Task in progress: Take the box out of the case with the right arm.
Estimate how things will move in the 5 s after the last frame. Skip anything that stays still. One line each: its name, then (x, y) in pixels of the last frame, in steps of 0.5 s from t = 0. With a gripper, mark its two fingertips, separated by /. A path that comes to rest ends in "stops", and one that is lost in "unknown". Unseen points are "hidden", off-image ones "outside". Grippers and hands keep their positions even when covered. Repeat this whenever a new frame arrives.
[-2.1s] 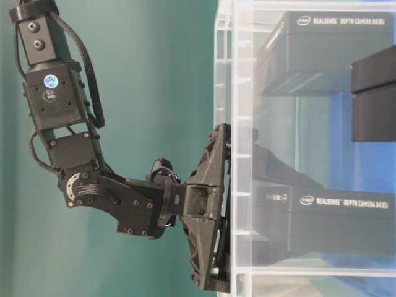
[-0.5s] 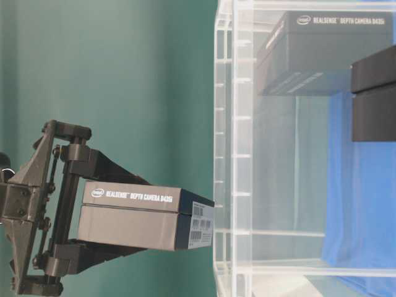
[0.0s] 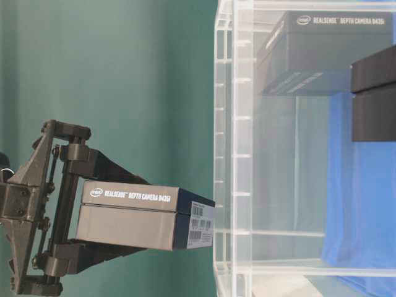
black RealSense camera box: (144, 216) (144, 215) (143, 215) (142, 214) (123, 228) (104, 242) (86, 258) (73, 272) (109, 273) (208, 272) (335, 280)
robot's right gripper: (134, 244)/(144, 189) (133, 243)/(143, 189) (132, 242)/(142, 188) (130, 242)/(140, 188) (126, 244)/(137, 190) (100, 260)/(117, 195) (60, 288)/(92, 192) (37, 296)/(75, 189) (40, 291)/(77, 184) outside/(181, 205) outside/(355, 220)

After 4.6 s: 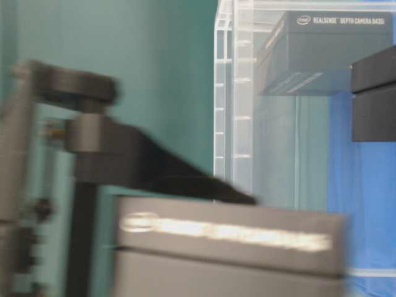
black RealSense camera box: (229, 272) (364, 282) (393, 285) stops
robot's right gripper: outside/(222, 202) outside/(389, 227) outside outside outside/(355, 180) (187, 281)/(210, 155) (160, 214)/(171, 87) (148, 14)/outside outside outside outside

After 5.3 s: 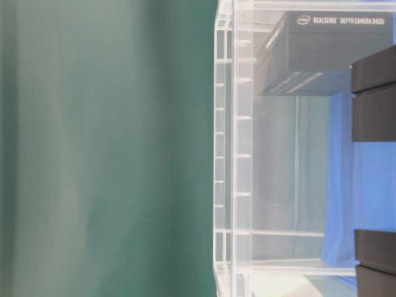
robot's right gripper: outside outside outside (168, 2)/outside (168, 93)/(176, 26) (167, 100)/(175, 32) (168, 99)/(176, 31) (168, 99)/(175, 31) (168, 99)/(175, 31) (168, 99)/(175, 31) (172, 97)/(178, 29)

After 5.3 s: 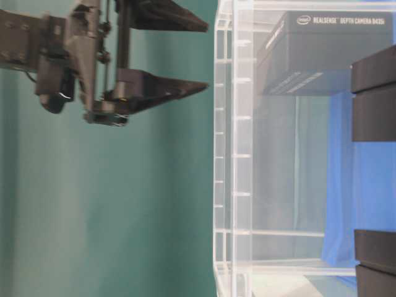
black RealSense camera box: (325, 54) (326, 54) (326, 54) (326, 54) (301, 51) (247, 45) (168, 45) (151, 47) stops
robot's right gripper: (195, 92)/(197, 25) (254, 96)/(257, 29) (279, 101)/(282, 33) (284, 89)/(286, 37) (281, 85)/(281, 32) (203, 78)/(203, 26) (127, 77)/(129, 25) (113, 78)/(115, 26) stops

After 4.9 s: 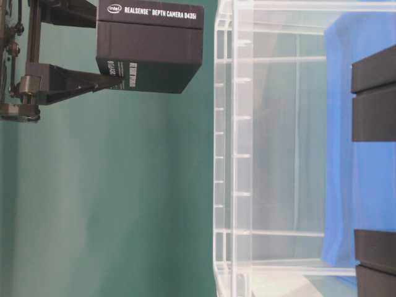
black RealSense camera box: (149, 47) (149, 47) (146, 45) (137, 28) (118, 4) (109, 0) (118, 0) (257, 0) (377, 0) (395, 0) (395, 0)
robot's right gripper: (113, 78)/(115, 26) (112, 78)/(115, 26) (111, 78)/(114, 25) (100, 68)/(105, 6) (66, 9)/outside outside outside outside outside outside outside

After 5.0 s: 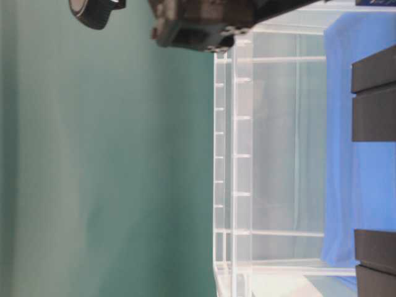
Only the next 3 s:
robot's right gripper: outside (196, 0)/outside outside outside outside outside outside

